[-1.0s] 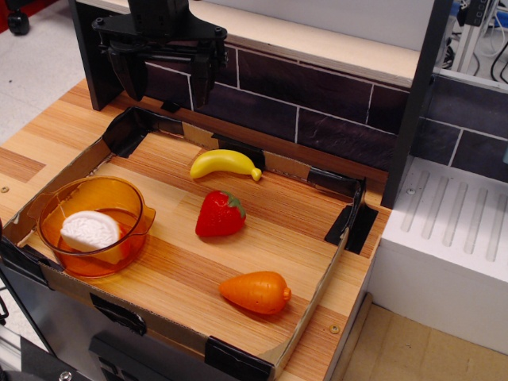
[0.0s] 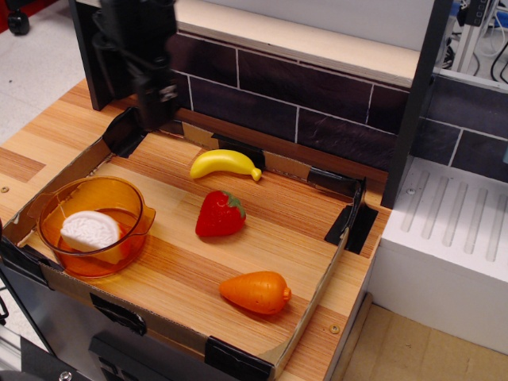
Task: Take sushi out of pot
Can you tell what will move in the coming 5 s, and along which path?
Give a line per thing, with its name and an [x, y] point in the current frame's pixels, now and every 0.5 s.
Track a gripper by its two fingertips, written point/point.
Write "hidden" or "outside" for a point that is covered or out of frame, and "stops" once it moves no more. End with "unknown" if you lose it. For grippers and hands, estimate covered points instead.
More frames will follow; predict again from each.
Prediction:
white and orange toy sushi: [94, 236] [94, 236] [94, 236] [94, 236] [94, 236] [95, 232] [95, 229] [101, 198] [140, 120] [220, 150] [295, 182]
black robot gripper: [130, 98]/[156, 129] [96, 108]/[80, 147] [62, 159]/[33, 202] [83, 189]/[54, 233] [98, 200]/[71, 245] [103, 212]/[80, 252] [105, 222]/[86, 253] [108, 190]/[91, 221] [142, 117]/[127, 148] [221, 144]/[209, 173] [297, 175]/[283, 202]

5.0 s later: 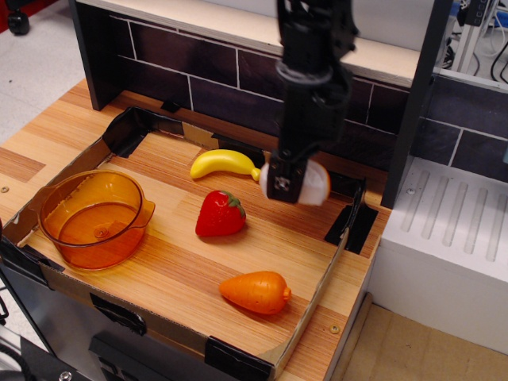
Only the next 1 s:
white and orange toy sushi: [295, 182] [299, 194] [295, 210]
black robot gripper: [297, 175]/[283, 202] [303, 183]/[288, 213] [303, 192]/[286, 226]

